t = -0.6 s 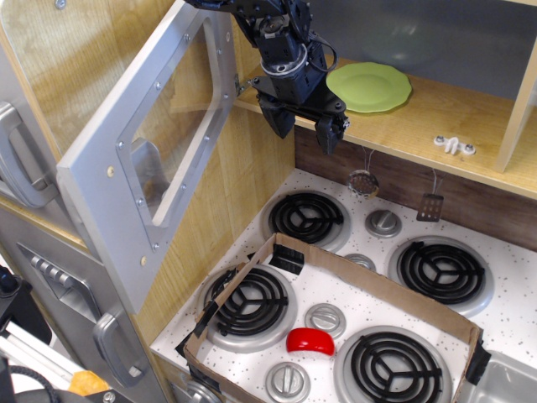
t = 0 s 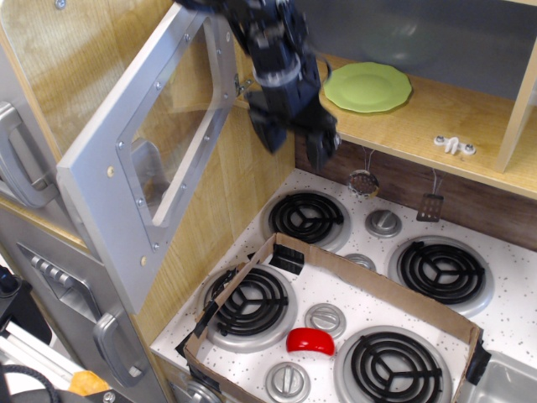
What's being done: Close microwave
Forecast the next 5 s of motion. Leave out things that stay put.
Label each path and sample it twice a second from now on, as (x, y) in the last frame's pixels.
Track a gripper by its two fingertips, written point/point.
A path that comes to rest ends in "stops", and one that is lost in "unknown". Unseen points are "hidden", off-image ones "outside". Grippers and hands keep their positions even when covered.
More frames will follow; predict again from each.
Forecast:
gray microwave door: (155, 139) (155, 139) (155, 139) (155, 139) (177, 140) (205, 141) (232, 142) (275, 134) (328, 115) (369, 92) (371, 83)
black robot gripper: (273, 152)/(317, 167) (227, 110)/(262, 125) (181, 67)/(206, 83) (135, 25)/(150, 41) (135, 34)/(154, 55) (147, 56)/(172, 83) (159, 78)/(190, 111) (199, 92)/(237, 121) (250, 94)/(293, 117) (287, 86)/(328, 110) (310, 70)/(351, 94)

